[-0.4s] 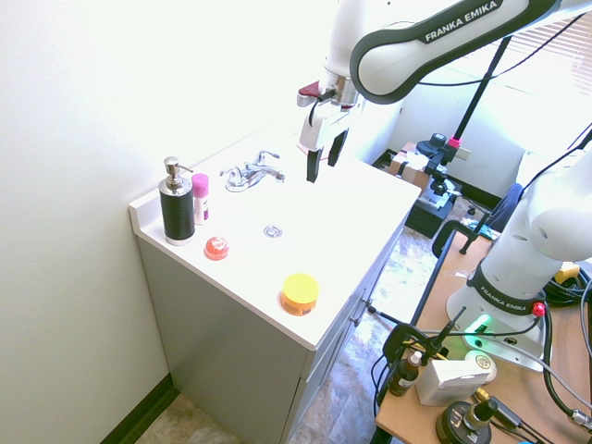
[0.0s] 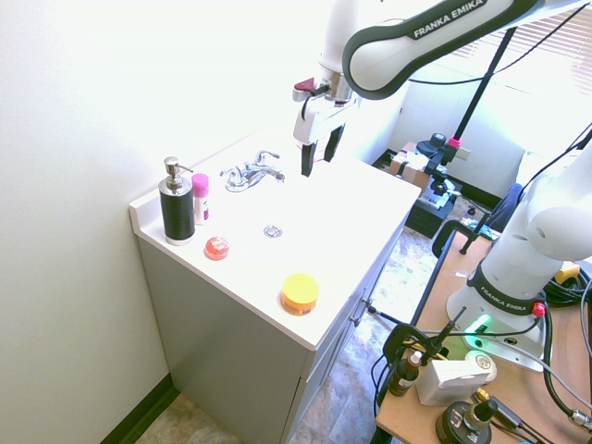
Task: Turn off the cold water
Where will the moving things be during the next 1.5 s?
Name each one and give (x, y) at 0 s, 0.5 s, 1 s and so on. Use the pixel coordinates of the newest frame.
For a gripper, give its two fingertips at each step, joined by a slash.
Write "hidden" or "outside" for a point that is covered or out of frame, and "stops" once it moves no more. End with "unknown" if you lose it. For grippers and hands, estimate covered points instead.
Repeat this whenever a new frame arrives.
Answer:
robot gripper: (306, 176)/(327, 161) (287, 159)/(309, 146) (277, 158)/(301, 145) (279, 158)/(303, 146)

